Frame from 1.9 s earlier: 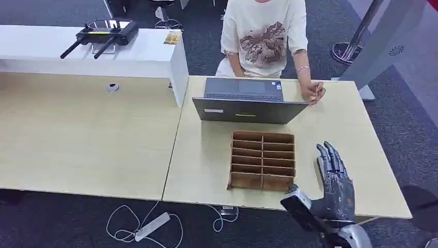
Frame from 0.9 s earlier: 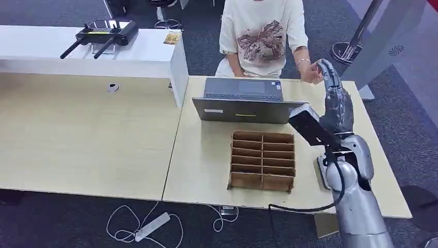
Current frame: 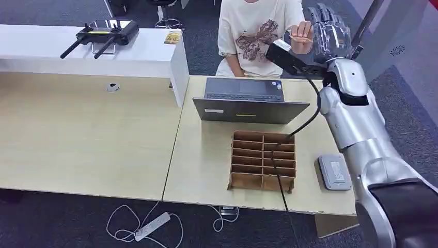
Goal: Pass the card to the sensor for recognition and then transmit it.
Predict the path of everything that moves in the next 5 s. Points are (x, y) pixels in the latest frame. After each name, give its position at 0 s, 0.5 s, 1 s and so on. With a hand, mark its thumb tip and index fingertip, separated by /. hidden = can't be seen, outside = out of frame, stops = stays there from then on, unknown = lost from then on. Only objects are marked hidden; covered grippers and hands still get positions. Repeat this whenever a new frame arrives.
yellow printed card: (301, 39) (300, 53) (306, 45) (308, 44) (309, 44) (309, 44) (322, 49) (355, 62) (380, 75) (387, 106) (381, 122)
robot hand: (293, 48)/(311, 8) (296, 55)/(312, 11) (304, 53)/(309, 29) (308, 48)/(310, 33) (310, 45)/(312, 33) (310, 45)/(313, 33) (325, 49)/(331, 39) (361, 61)/(374, 55) (386, 74)/(401, 68) (393, 106)/(409, 101) (387, 122)/(402, 117)
human hand on the right: (290, 34)/(294, 36) (293, 47)/(295, 50) (295, 47)/(298, 53) (298, 48)/(301, 57) (306, 62)/(310, 70) (314, 83)/(320, 86) (316, 83)/(322, 88) (317, 83)/(322, 88) (316, 83)/(320, 88) stops

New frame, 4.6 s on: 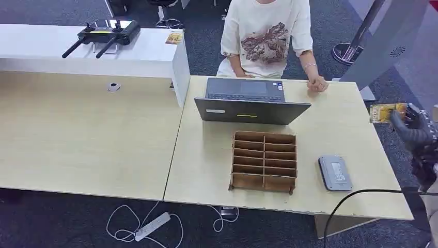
yellow printed card: (388, 113) (380, 124) (372, 135) (367, 148) (363, 160) (355, 172) (354, 173) (353, 173) (362, 160) (366, 133) (360, 87)
robot hand: (393, 113)/(409, 108) (385, 124)/(400, 119) (377, 134)/(390, 130) (372, 147)/(385, 143) (368, 160)/(379, 156) (359, 171)/(371, 166) (358, 172)/(370, 168) (357, 172)/(368, 168) (366, 159)/(378, 156) (371, 132)/(383, 127) (365, 87)/(376, 79)

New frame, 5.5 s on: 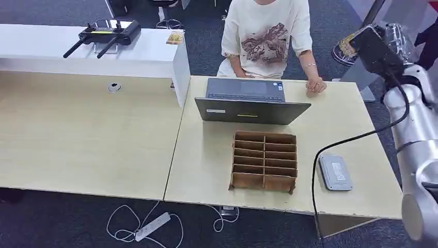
yellow printed card: (355, 42) (321, 25) (311, 27) (309, 28) (302, 34) (319, 88) stops
robot hand: (360, 42)/(370, 31) (326, 27)/(329, 12) (315, 29)/(315, 15) (313, 31)/(311, 15) (305, 39)/(311, 6) (309, 35)/(331, 1) (342, 24)/(376, 3) (369, 61)/(396, 48) (367, 99)/(392, 84) (345, 137)/(372, 112) (324, 176)/(352, 141)
human hand on the right: (312, 85)/(317, 90) (310, 85)/(314, 89) (295, 54)/(301, 59) (297, 41)/(304, 46) (300, 33)/(310, 36) (317, 90)/(326, 93) (309, 92)/(319, 97) stops

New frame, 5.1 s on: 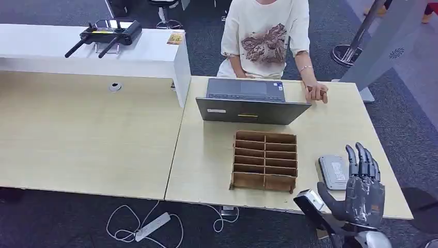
yellow printed card: (317, 90) (316, 90) (316, 90) (316, 90) (316, 91) (310, 93) stops
robot hand: (320, 184)/(348, 147) (317, 185)/(340, 147) (308, 188)/(326, 149) (297, 190)/(310, 151) (290, 192)/(299, 153) (289, 192)/(298, 153) (289, 192)/(298, 153) (287, 192)/(297, 153) stops
human hand on the right: (309, 91)/(318, 99) (309, 91)/(318, 99) (309, 91)/(317, 99) (309, 91)/(317, 99) (312, 93)/(320, 94) (308, 94)/(313, 95) (304, 94)/(307, 98) stops

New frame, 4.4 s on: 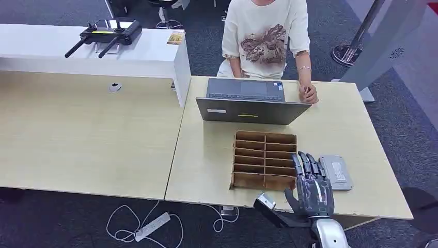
robot hand: (287, 190)/(294, 155) (285, 192)/(294, 154) (283, 192)/(291, 153) (281, 187)/(287, 152) (278, 185)/(284, 154) (275, 184)/(281, 155) (274, 184)/(279, 158) (275, 184)/(278, 161) (275, 185)/(277, 164) (275, 186)/(276, 166) (276, 184)/(277, 170)

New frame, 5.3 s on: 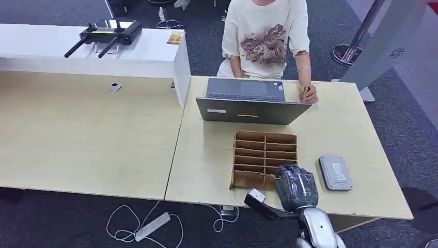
thin card: (281, 180) (282, 178) (282, 177) (282, 176) (282, 176) (282, 176) (282, 175) (280, 174) (278, 174) (277, 169) (278, 165)
robot hand: (277, 181)/(277, 173) (277, 180)/(278, 172) (277, 178)/(278, 171) (276, 177)/(278, 170) (276, 177)/(278, 170) (276, 177)/(278, 170) (276, 176)/(278, 169) (275, 173)/(277, 166) (273, 174)/(274, 168) (272, 169)/(274, 163) (272, 164)/(274, 158)

